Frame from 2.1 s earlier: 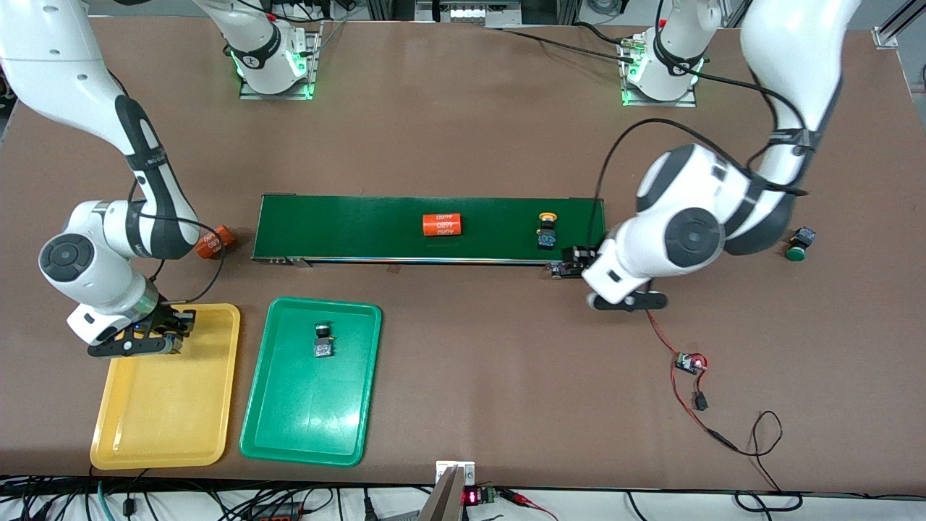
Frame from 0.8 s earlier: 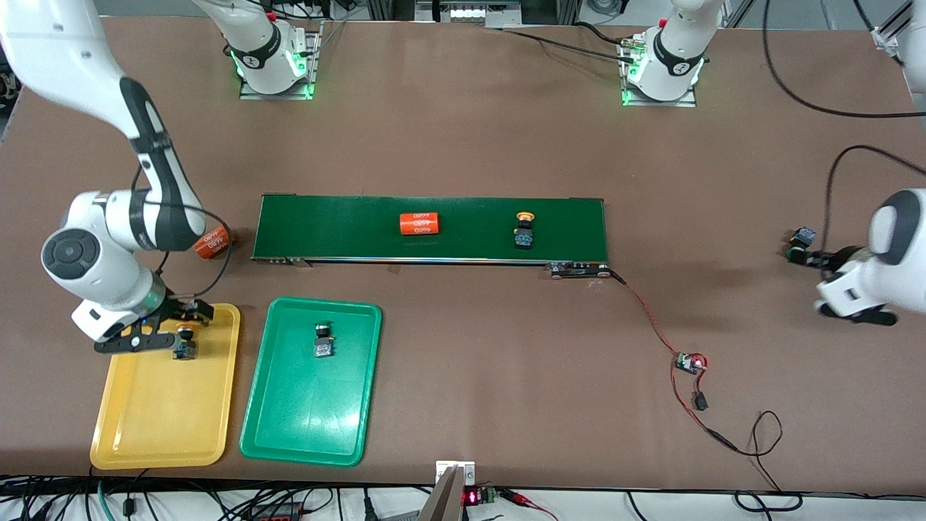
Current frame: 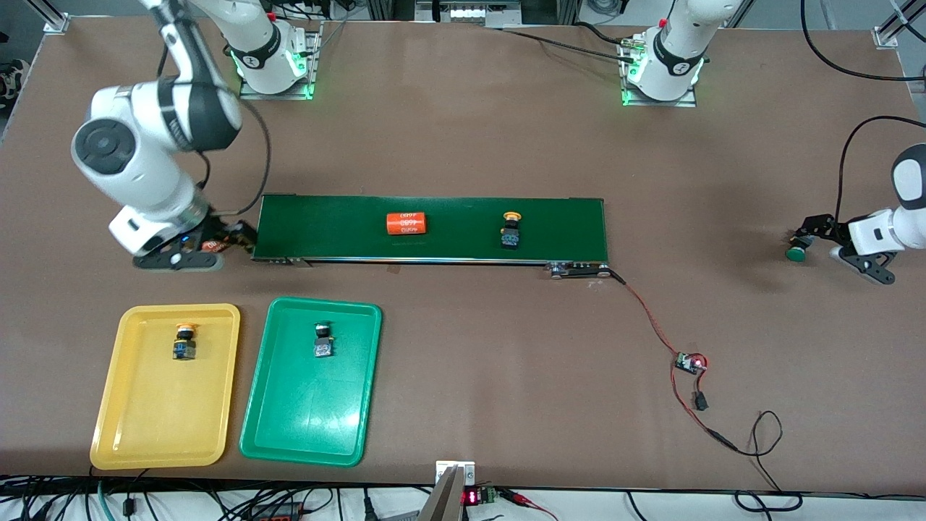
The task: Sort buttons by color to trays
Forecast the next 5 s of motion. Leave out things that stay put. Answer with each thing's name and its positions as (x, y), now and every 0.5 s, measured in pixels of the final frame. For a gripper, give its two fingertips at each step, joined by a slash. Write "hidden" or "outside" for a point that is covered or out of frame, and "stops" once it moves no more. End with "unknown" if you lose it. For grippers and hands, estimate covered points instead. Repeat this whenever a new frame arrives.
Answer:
yellow-capped push button: (511, 230) (501, 230) (492, 230) (483, 230) (475, 229) (467, 229) (459, 229) (451, 229) (443, 229) (434, 229) (425, 229)
green-capped push button: (799, 245) (799, 245) (799, 246) (795, 249) (774, 257) (713, 251) (623, 234) (566, 225) (550, 227) (536, 229) (527, 229)
orange cylinder: (405, 223) (396, 223) (388, 223) (379, 223) (371, 223) (363, 223) (355, 223) (350, 223) hidden hidden hidden
robot's left gripper: (799, 233)/(830, 251) (791, 234)/(817, 251) (794, 242)/(806, 250) (794, 245)/(807, 254) (786, 253)/(800, 263) (707, 250)/(722, 257) (619, 235)/(635, 237) (548, 222)/(564, 223) (541, 223)/(561, 225) (549, 230)/(588, 233) (604, 241)/(650, 243)
robot's right gripper: (204, 249)/(250, 249) (271, 224)/(318, 222) (309, 217)/(352, 219) (326, 213)/(368, 215) (338, 214)/(379, 213) (342, 213)/(382, 212) (342, 213)/(383, 213) (344, 215)/(384, 214) stops

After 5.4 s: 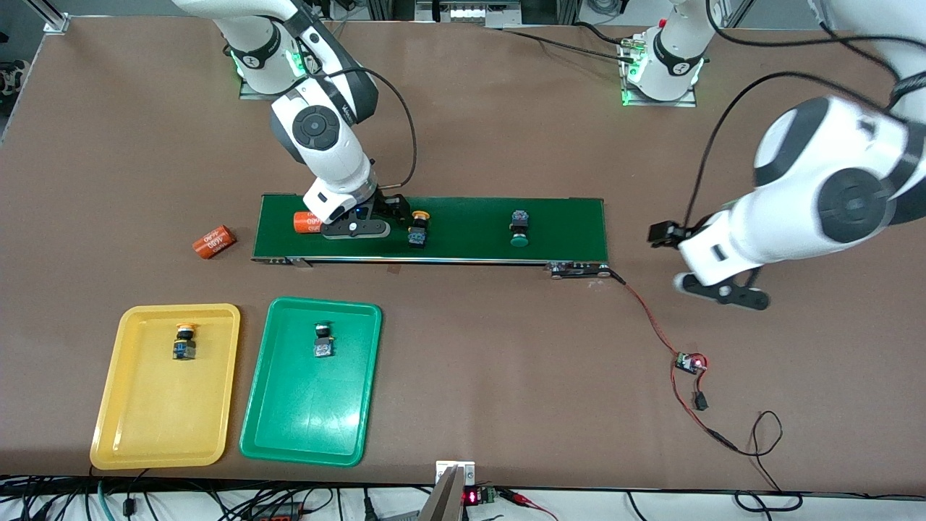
yellow-capped push button: (418, 229) (410, 229) (401, 228) (394, 227) (387, 227) (379, 226) (351, 236) (243, 281) (215, 307) (196, 331) (196, 350)
green-capped push button: (519, 229) (511, 229) (502, 229) (495, 229) (487, 228) (478, 227) (470, 227) (460, 227) (452, 227) (444, 227) (436, 227)
orange cylinder: (314, 221) (305, 221) (297, 221) (290, 221) (281, 221) (272, 220) (265, 220) (256, 222) (244, 237) (236, 248) (237, 251)
robot's left gripper: (655, 242)/(703, 254) (752, 209)/(808, 222) (772, 169)/(831, 177) (770, 172)/(829, 176) (766, 174)/(825, 177) (763, 174)/(822, 177) (762, 174)/(821, 177) (755, 172)/(814, 176) stops
robot's right gripper: (360, 225)/(399, 223) (367, 221)/(406, 220) (364, 223)/(402, 224) (363, 224)/(400, 225) (360, 227)/(397, 228) (366, 228)/(393, 229) (354, 238)/(370, 239) (225, 282)/(244, 283) (205, 311)/(223, 310) (176, 331)/(194, 330) (174, 359)/(192, 358)

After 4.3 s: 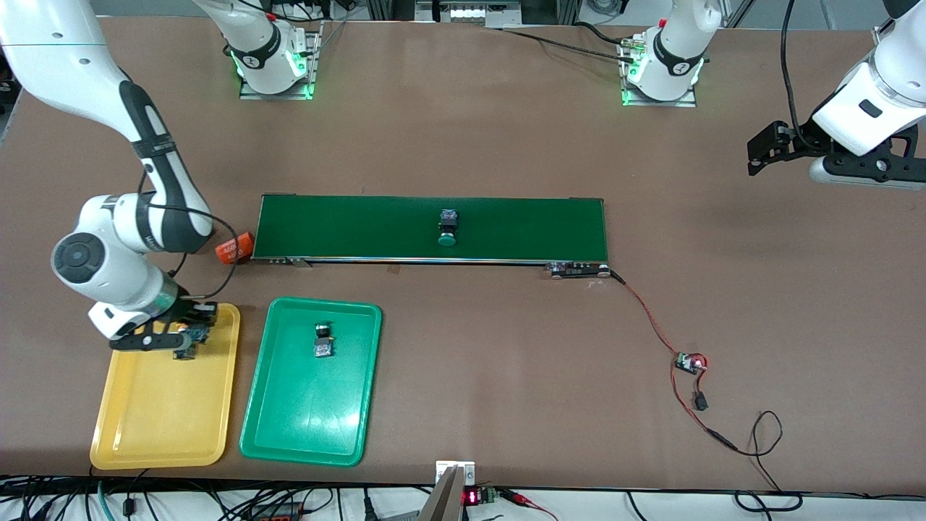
yellow-capped push button: (195, 326) (196, 345) (197, 364) (199, 365) stops
green-capped push button: (447, 227) (438, 227) (429, 227) (420, 227) (410, 227) (401, 227) (392, 227) (382, 227) (373, 226) (366, 226) (359, 226)
robot's left gripper: (751, 171)/(810, 176) (751, 172)/(810, 177) (751, 174)/(810, 178) (761, 175)/(821, 178) (769, 178)/(829, 181) stops
robot's right gripper: (191, 324)/(209, 324) (167, 352)/(185, 351) (181, 365)/(201, 364) (170, 358)/(212, 355) (184, 315)/(228, 318) (234, 246)/(278, 253) (292, 225)/(336, 229) (331, 227)/(372, 228) (340, 225)/(379, 226) (341, 223)/(378, 223) (350, 223)/(370, 223)

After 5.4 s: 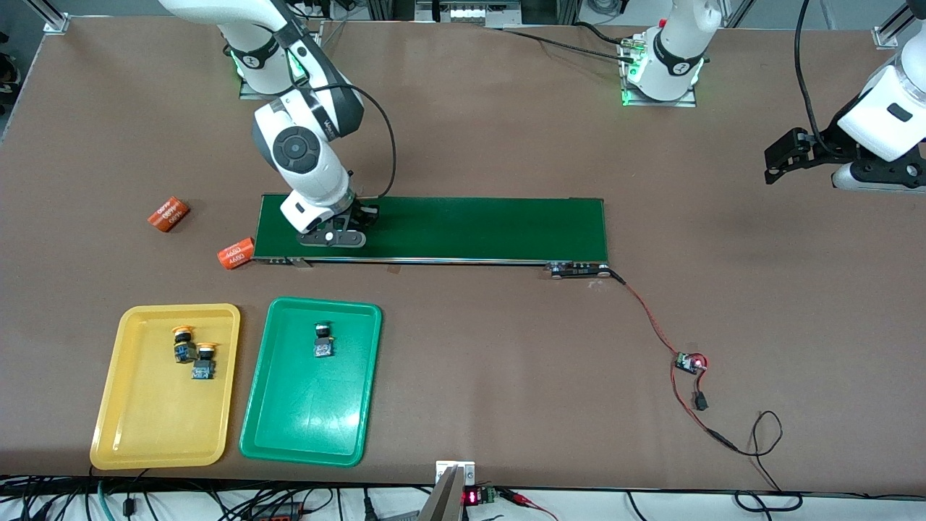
green-capped push button: (354, 227) (298, 300) (242, 372) (257, 373) (272, 375) (287, 376) stops
robot's right gripper: (348, 227)/(364, 227) (279, 292)/(298, 291) (236, 366)/(254, 365) (269, 374)/(286, 373) (265, 371)/(298, 369) (240, 364)/(283, 360) (138, 279)/(192, 279) (60, 173)/(120, 176) (56, 140)/(114, 144) (62, 136)/(120, 140) (65, 133)/(122, 136)

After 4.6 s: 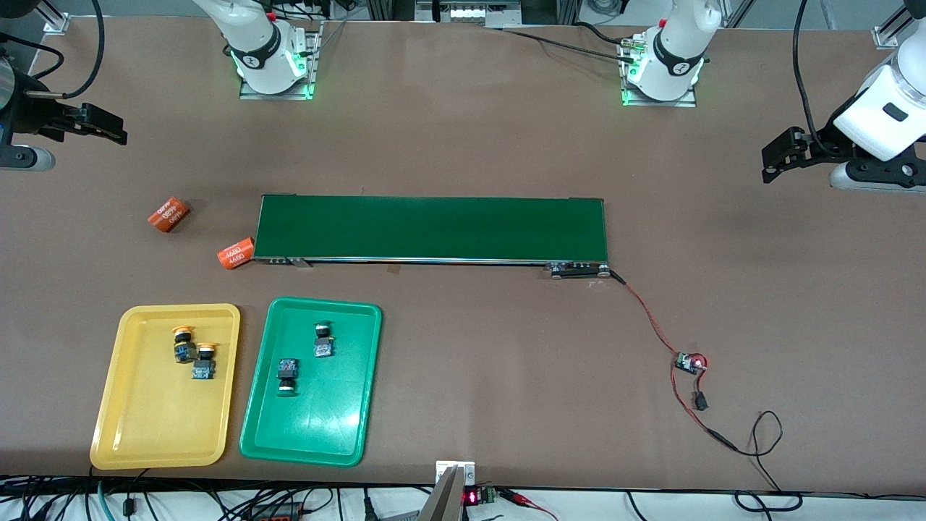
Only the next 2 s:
robot's right gripper: (65, 137)/(122, 140) (68, 134)/(126, 136) (85, 140)/(141, 140) stops

